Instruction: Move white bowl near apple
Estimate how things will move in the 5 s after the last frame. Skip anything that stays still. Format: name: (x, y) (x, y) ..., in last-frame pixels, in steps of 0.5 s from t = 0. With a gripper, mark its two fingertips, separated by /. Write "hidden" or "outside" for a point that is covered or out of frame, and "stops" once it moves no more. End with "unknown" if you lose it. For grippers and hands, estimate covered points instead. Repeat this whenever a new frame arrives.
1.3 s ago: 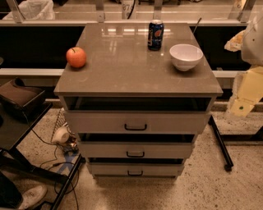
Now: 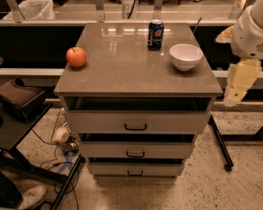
white bowl: (186, 57) (186, 57) (186, 57) (186, 57) (186, 57) (186, 57) (186, 57) (188, 59) (188, 60) (188, 59) (179, 51)
robot gripper: (229, 103)/(217, 40) (222, 96)/(209, 37) (214, 90)/(203, 36) (207, 86)/(196, 37) (199, 82)/(190, 39) (194, 83)/(188, 43) (189, 80)/(186, 57) (187, 76)/(186, 61) (186, 74)/(186, 62) (186, 72)/(185, 61) (179, 65)/(179, 52)

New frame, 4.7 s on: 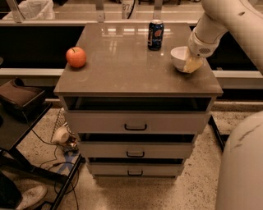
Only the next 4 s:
white bowl: (187, 59) (175, 47) (155, 42) (127, 45) (105, 46) (105, 50) (105, 54) (105, 57) (105, 58)
robot gripper: (185, 72)/(185, 60) (176, 61)/(176, 48) (160, 59)/(159, 44) (134, 61)/(133, 46) (113, 62)/(111, 48) (113, 65)/(110, 52) (112, 69)/(109, 56) (111, 71)/(108, 59) (111, 72)/(108, 59)

